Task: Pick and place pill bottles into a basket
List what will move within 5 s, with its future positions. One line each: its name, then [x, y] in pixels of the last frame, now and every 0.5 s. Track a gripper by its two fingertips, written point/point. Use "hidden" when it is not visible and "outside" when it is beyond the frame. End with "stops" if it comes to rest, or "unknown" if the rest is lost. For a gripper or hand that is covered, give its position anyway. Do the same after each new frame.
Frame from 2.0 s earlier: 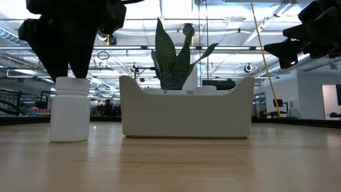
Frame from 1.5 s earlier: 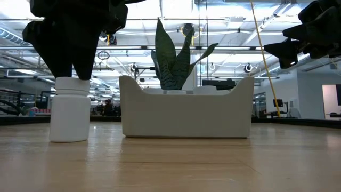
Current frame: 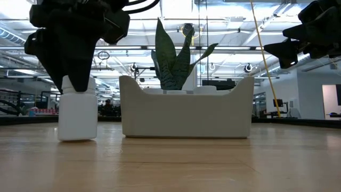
white pill bottle: [78, 108] [79, 108] [93, 86] [115, 62] [161, 39] [167, 47] [165, 74] [163, 108] [169, 109] stops
robot's left gripper: [70, 97]/[79, 92] [69, 97]/[77, 92] [66, 97]/[74, 92] [96, 51]/[106, 36] [149, 41]/[161, 28] [156, 48]/[166, 37] [151, 67]/[161, 58] [146, 101]/[157, 96] [151, 73]/[164, 60] [160, 7]/[160, 5] [109, 34]/[108, 33]

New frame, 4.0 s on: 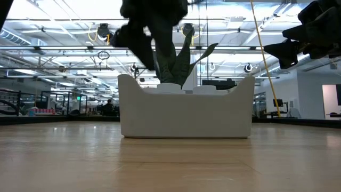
robot's left gripper: [151, 73]/[164, 60] [160, 7]/[160, 5] [109, 34]/[108, 33] [86, 41]/[85, 40] [67, 35]/[65, 33] [69, 35]/[67, 34] stops

